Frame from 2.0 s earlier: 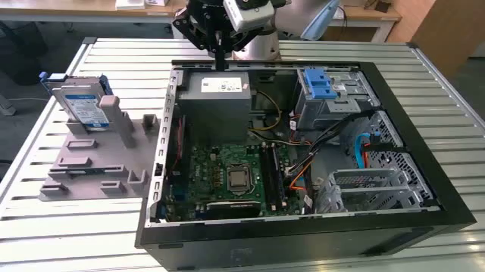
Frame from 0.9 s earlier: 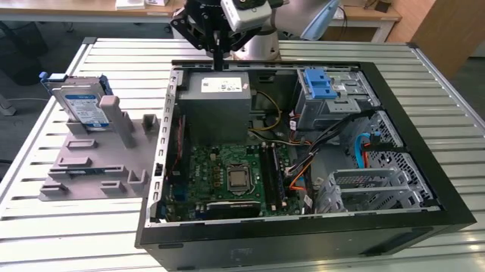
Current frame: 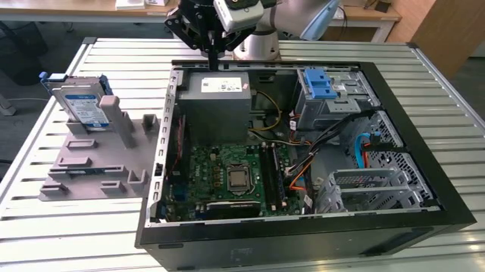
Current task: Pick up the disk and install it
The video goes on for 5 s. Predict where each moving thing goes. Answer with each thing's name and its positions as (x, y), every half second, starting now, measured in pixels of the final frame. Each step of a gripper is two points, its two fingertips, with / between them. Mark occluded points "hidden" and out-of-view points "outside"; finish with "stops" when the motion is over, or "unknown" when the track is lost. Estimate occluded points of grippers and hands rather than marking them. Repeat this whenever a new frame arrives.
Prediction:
black robot gripper: (211, 70)/(215, 70) (209, 70)/(212, 70) (205, 70)/(209, 70) (201, 70)/(205, 70) (198, 70)/(202, 70) (195, 70)/(199, 70) (193, 70)/(196, 70) (190, 70)/(194, 70) (189, 70)/(192, 70) stops

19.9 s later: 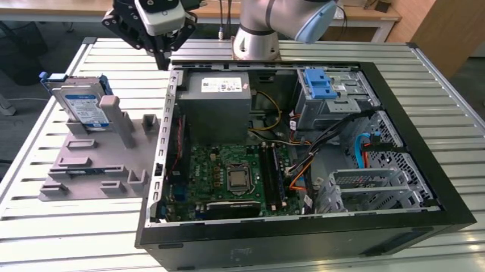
black robot gripper: (161, 70)/(164, 70) (159, 70)/(163, 70) (158, 70)/(162, 70) (157, 70)/(161, 70) (156, 70)/(160, 70) (155, 70)/(159, 70) (154, 70)/(158, 70) (153, 70)/(157, 70) stops

